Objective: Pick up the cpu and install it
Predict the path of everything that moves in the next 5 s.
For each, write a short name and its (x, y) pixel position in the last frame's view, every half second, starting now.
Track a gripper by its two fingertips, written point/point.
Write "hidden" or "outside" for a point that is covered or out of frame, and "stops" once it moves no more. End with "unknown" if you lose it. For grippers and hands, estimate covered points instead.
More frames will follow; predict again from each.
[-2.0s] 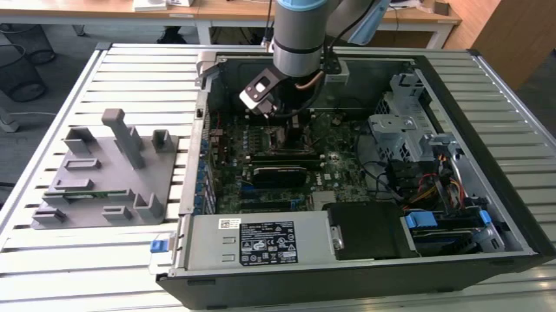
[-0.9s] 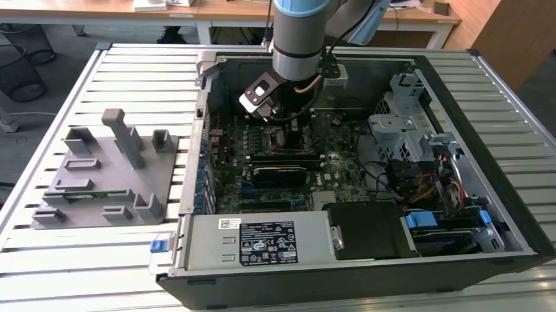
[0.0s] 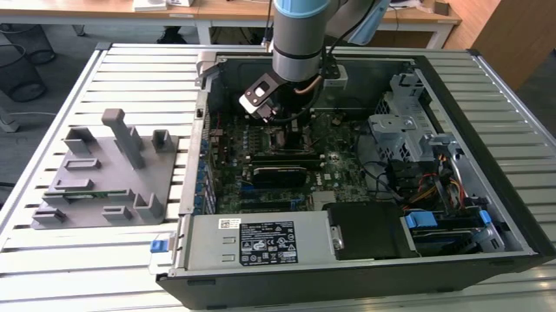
gripper: (288, 153)/(286, 137) (288, 153)/(286, 137) (288, 154)/(286, 135) (288, 155)/(286, 134) (288, 153)/(286, 133) (288, 151)/(286, 131) (288, 147)/(286, 134) (288, 143)/(287, 137) (287, 139)/(287, 138) stops

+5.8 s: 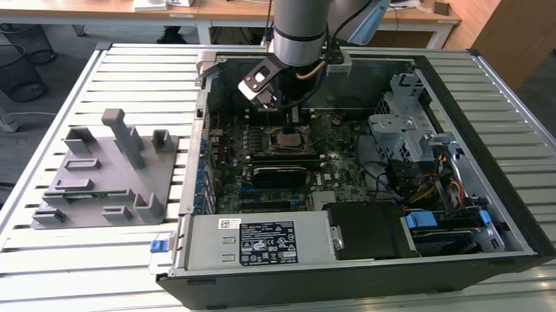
gripper: (288, 137)/(287, 136) (288, 136)/(288, 135) (288, 136)/(288, 135) (288, 133)/(288, 132) (289, 129)/(289, 128) (289, 125)/(289, 125) (290, 125)/(290, 124) (290, 127)/(290, 127) (293, 128)/(293, 128) (298, 128)/(298, 128) (299, 125)/(299, 124)

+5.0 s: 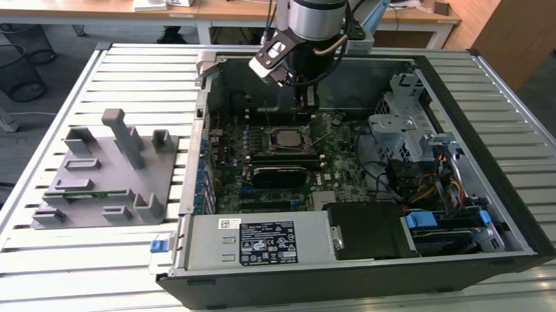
gripper: (299, 125)/(299, 124) (302, 125)/(302, 124) (308, 125)/(308, 124) (312, 125)/(312, 124) (315, 125)/(315, 124) (319, 125)/(319, 124) (323, 124)/(322, 123) (326, 123)/(326, 122) (331, 122)/(331, 121) (334, 122)/(334, 121) (337, 122)/(337, 122)

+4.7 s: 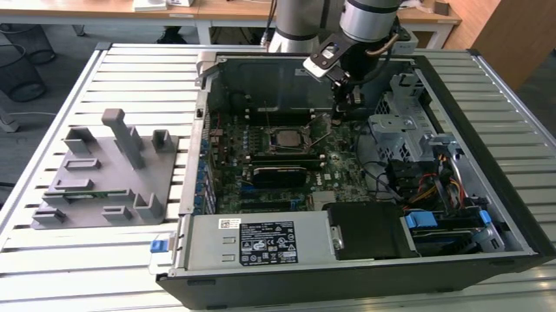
gripper: (335, 122)/(335, 121) (338, 123)/(338, 122) (338, 125)/(338, 124) (338, 127)/(338, 126) (337, 129)/(337, 128) (336, 129)/(335, 128) (333, 129)/(332, 128) (330, 129)/(330, 128) (328, 129)/(327, 128) (324, 129)/(324, 128) (321, 128)/(320, 128)

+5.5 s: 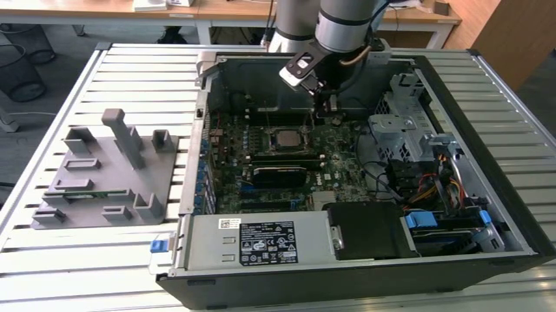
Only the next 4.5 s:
metal CPU socket retention plate: (308, 127) (303, 130) (298, 133) (293, 136) (288, 139) stops
gripper: (316, 128)/(316, 127) (311, 128)/(311, 127) (307, 128)/(307, 127) (301, 128)/(301, 127) (295, 129)/(295, 128) (290, 130)/(290, 129) (287, 132)/(287, 132) (284, 134)/(284, 133) (282, 135)/(282, 135) (280, 137)/(280, 136)

